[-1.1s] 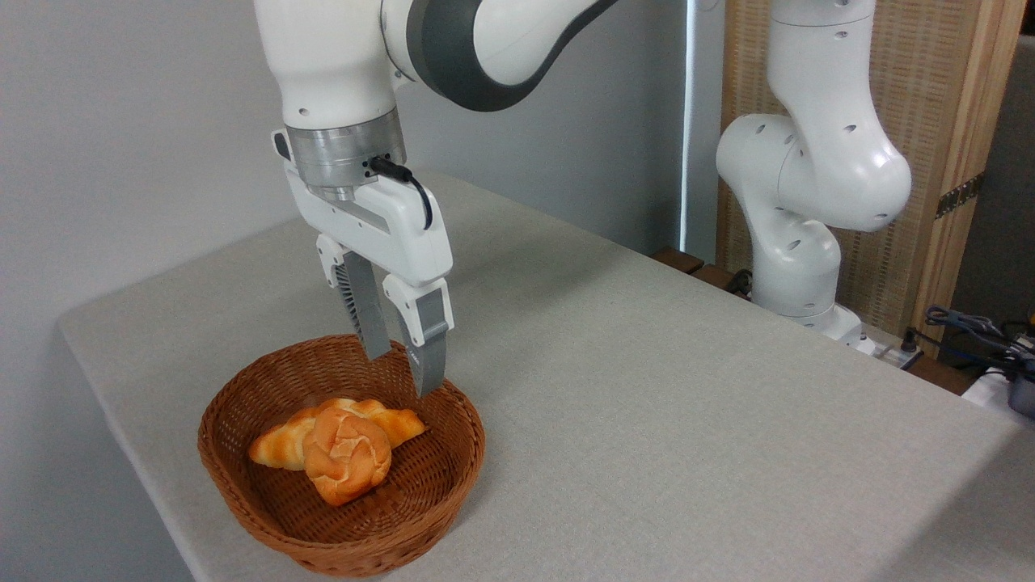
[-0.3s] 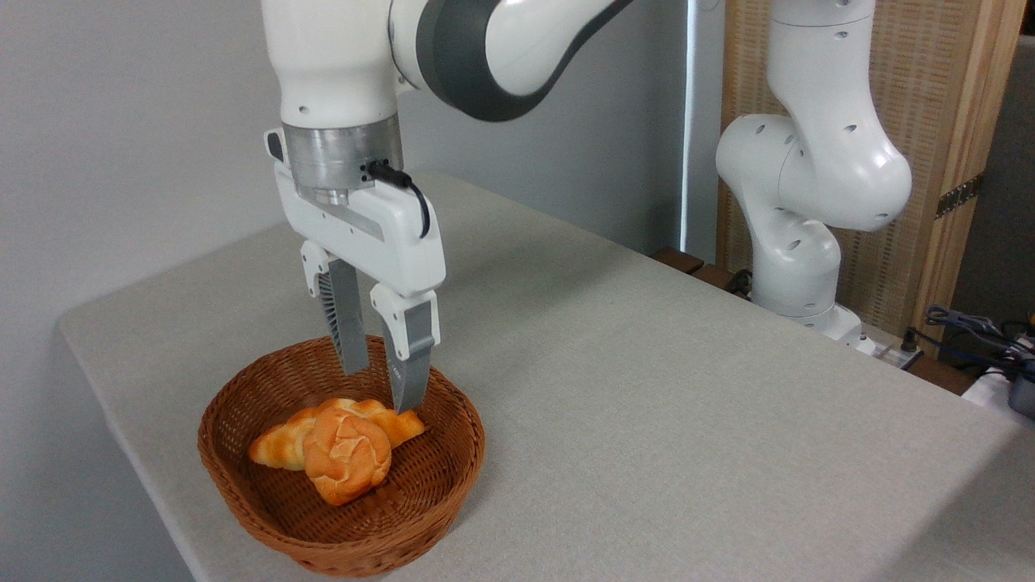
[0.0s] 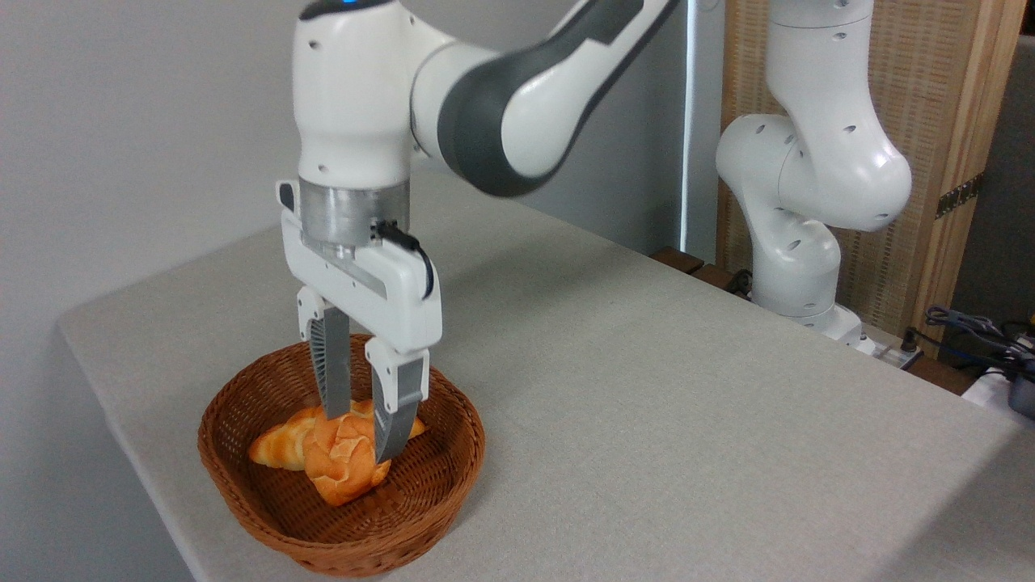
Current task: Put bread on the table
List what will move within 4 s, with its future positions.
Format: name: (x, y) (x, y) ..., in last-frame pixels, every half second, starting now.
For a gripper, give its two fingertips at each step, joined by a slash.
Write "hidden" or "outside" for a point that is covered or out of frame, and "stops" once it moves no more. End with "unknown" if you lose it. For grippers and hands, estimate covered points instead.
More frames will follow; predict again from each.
round knotted bread roll: (348, 456) (348, 458) (360, 430) (380, 382) (400, 333) (478, 306) (509, 326) (511, 331) (519, 335)
robot gripper: (335, 419)/(385, 462) (315, 424)/(370, 469) (332, 401)/(382, 443) (357, 353)/(400, 392) (382, 305)/(417, 342) (461, 280)/(491, 314) (492, 304)/(523, 338) (482, 301)/(516, 337) (432, 262)/(478, 297)

